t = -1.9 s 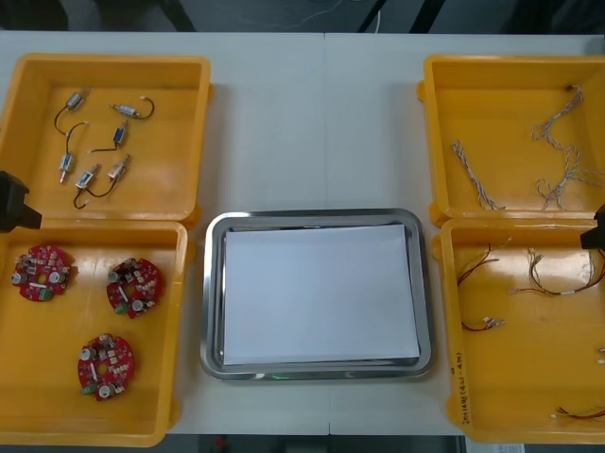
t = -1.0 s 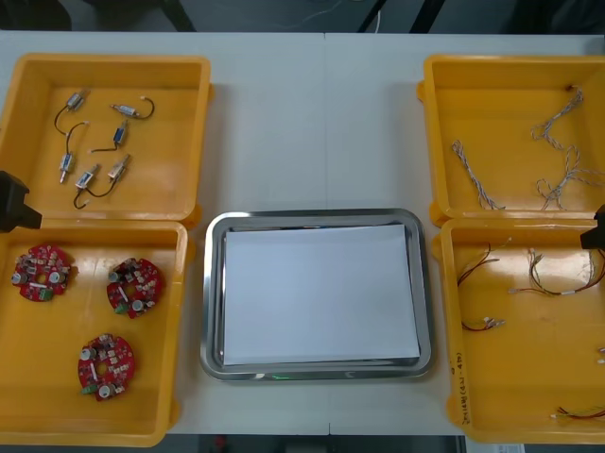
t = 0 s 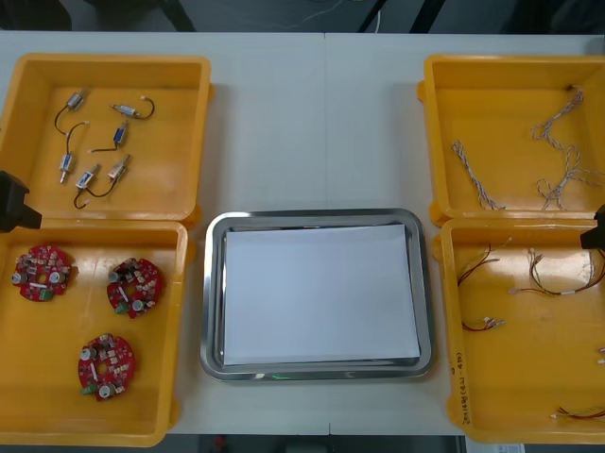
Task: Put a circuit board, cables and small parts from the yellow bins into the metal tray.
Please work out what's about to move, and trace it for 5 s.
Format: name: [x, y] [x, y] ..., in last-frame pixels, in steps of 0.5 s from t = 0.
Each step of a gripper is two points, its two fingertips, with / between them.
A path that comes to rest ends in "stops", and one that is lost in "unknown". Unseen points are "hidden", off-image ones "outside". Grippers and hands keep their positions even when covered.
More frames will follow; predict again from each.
robot's left gripper: [39, 223]/[2, 227] [39, 223]/[2, 227] [39, 223]/[2, 227] [39, 223]/[2, 227] [39, 223]/[2, 227] [39, 224]/[2, 227] [41, 228]/[5, 232] [43, 254]/[7, 257] [44, 302]/[8, 303] [59, 317]/[25, 319] [76, 331]/[43, 330]
robot's right gripper: [582, 243]/outside [582, 243]/outside [582, 243]/outside [582, 243]/outside [582, 243]/outside [582, 243]/outside [582, 241]/outside [586, 257]/outside [600, 290]/outside outside outside

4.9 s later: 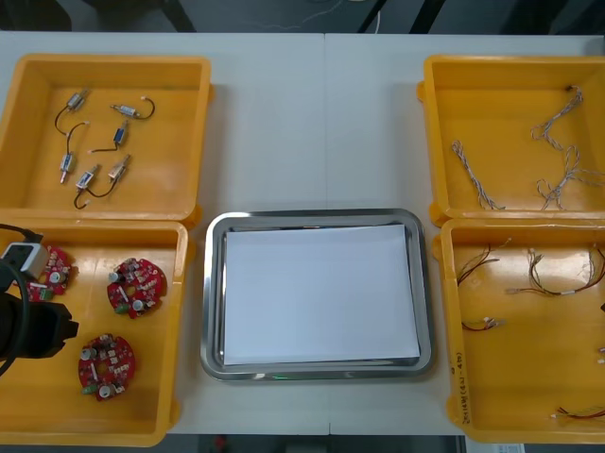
round red circuit board: [107, 367] [107, 367] [107, 367] [107, 367] [106, 366] [102, 367] [93, 369] [84, 351] [78, 336] stops
red, black and yellow cable: [596, 398] [596, 398] [596, 398] [596, 398] [599, 398] [600, 394] [600, 368] [581, 345] [563, 326] [555, 327] [541, 324]
robot's left gripper: [73, 329]/[40, 329] [85, 340]/[53, 338] [94, 348]/[63, 346] [100, 353]/[70, 351] [94, 353]/[76, 352] [89, 353]/[81, 352] [79, 355]/[71, 355] [65, 336]/[56, 336] [64, 323]/[56, 324] [73, 323]/[49, 325] [73, 322]/[42, 324]
robot's right gripper: outside [603, 326]/outside [594, 333]/outside [588, 339]/outside [598, 352]/[602, 356] [596, 339]/[600, 343] [585, 321]/[589, 325] [554, 289]/[557, 293] [532, 295]/[535, 299] [523, 299]/[526, 302] [514, 290]/[537, 316]

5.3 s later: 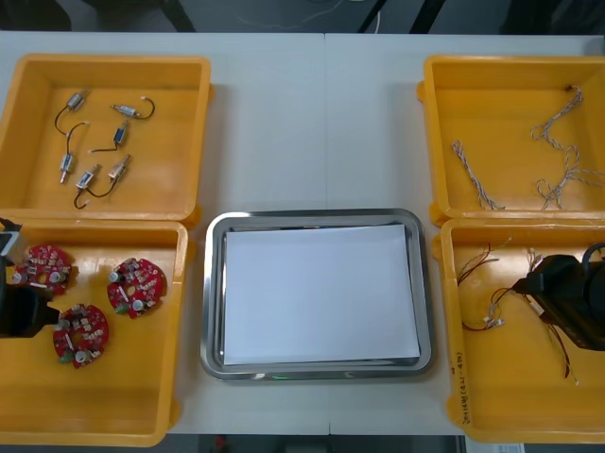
round red circuit board: [81, 335] [81, 335] [81, 335] [81, 335] [81, 335] [81, 335] [82, 335] [84, 332] [87, 330] [87, 327] [77, 322]
robot's left gripper: [54, 316]/[22, 318] [38, 296]/[10, 288] [53, 299]/[27, 285] [44, 337]/[24, 314] [58, 353]/[39, 329] [61, 363]/[43, 340] [69, 358]/[53, 333] [73, 359]/[58, 333] [73, 359]/[58, 333] [79, 356]/[65, 331] [73, 345]/[71, 341]
robot's right gripper: [516, 289]/[540, 314] [552, 280]/[586, 295] [558, 289]/[591, 282] [564, 293]/[588, 274] [560, 309]/[583, 289] [534, 315]/[557, 299] [521, 314]/[544, 300] [513, 314]/[537, 301] stops

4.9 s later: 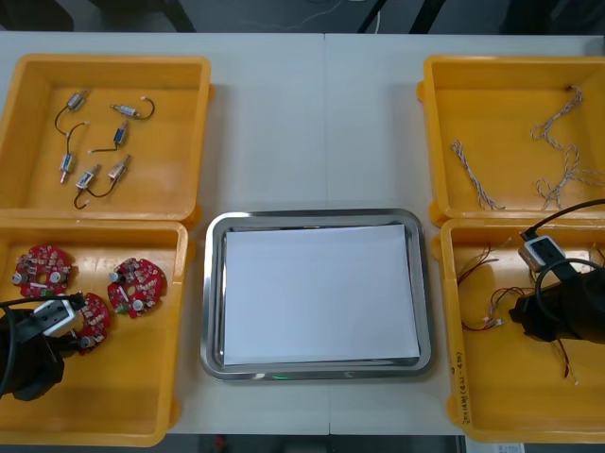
round red circuit board: [81, 324] [62, 316] [47, 307] [49, 302] [74, 272] [151, 268] [210, 264] [231, 282] [244, 302] [256, 322] [258, 323]
red, black and yellow cable: [532, 323] [528, 323] [526, 319] [551, 309] [596, 293] [594, 277] [545, 278] [506, 282] [489, 284] stops
robot's left gripper: [73, 345]/[71, 341] [65, 341]/[63, 337] [31, 329]/[29, 326] [32, 330]/[30, 326] [62, 298]/[59, 295] [143, 286]/[140, 282] [206, 288]/[202, 285] [231, 306]/[227, 304] [250, 327]/[246, 324] [258, 344]/[254, 342] [269, 350]/[243, 333]
robot's right gripper: [511, 315]/[537, 305] [522, 311]/[526, 309] [523, 305]/[524, 305] [557, 302]/[558, 301] outside outside [546, 262]/[547, 260] [496, 265]/[497, 263] [480, 266]/[480, 264] stops

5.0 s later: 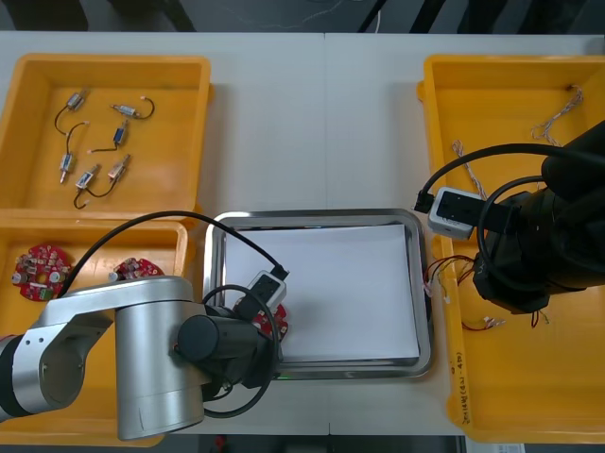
red, black and yellow cable: [486, 283] [486, 284] [450, 294] [400, 297] [382, 308] [373, 313] [365, 316] stops
robot's left gripper: [269, 350]/[243, 333] [270, 353]/[243, 337] [246, 313]/[214, 302] [185, 255]/[149, 251] [129, 200]/[94, 205] [84, 183]/[49, 189] [59, 193]/[24, 195] [45, 184]/[10, 186] [44, 187]/[10, 186] [41, 196]/[6, 196] [46, 178]/[13, 176]
robot's right gripper: [478, 265]/[479, 263] [477, 266]/[478, 265] [435, 279]/[435, 277] [385, 282]/[385, 280] [365, 289]/[365, 287] [347, 286]/[347, 285] [348, 302]/[348, 301] [352, 306]/[352, 305] [345, 318]/[353, 287] [360, 311]/[370, 280] [367, 230]/[387, 201]

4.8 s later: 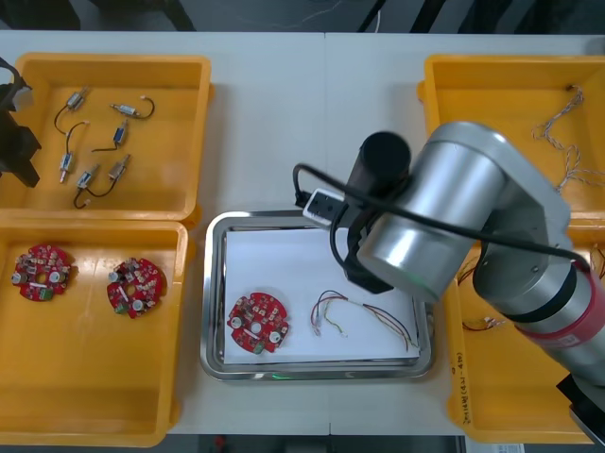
small metal solenoid with black wire: [86, 183] [86, 183] [86, 183] [86, 183] [86, 183] [87, 183] [88, 182] [75, 171] [44, 144] [78, 136] [152, 161]
robot's left gripper: [36, 187]/[3, 184] [76, 172]/[45, 169] [84, 181]/[54, 176] [94, 180]/[66, 175] [100, 189]/[72, 184] [99, 192]/[82, 189] [96, 192]/[87, 191] [79, 179]/[70, 177] [50, 152]/[39, 150] [81, 132]/[71, 128] [160, 153]/[149, 150]
robot's right gripper: [363, 265]/[379, 235] [376, 190]/[400, 164] [433, 131]/[462, 112] [504, 98]/[540, 85] [556, 93]/[597, 88] [562, 117]/[600, 122] [562, 114]/[599, 121] [566, 133]/[600, 143] [569, 147]/[600, 158] [572, 156]/[601, 170] [571, 164]/[597, 181]

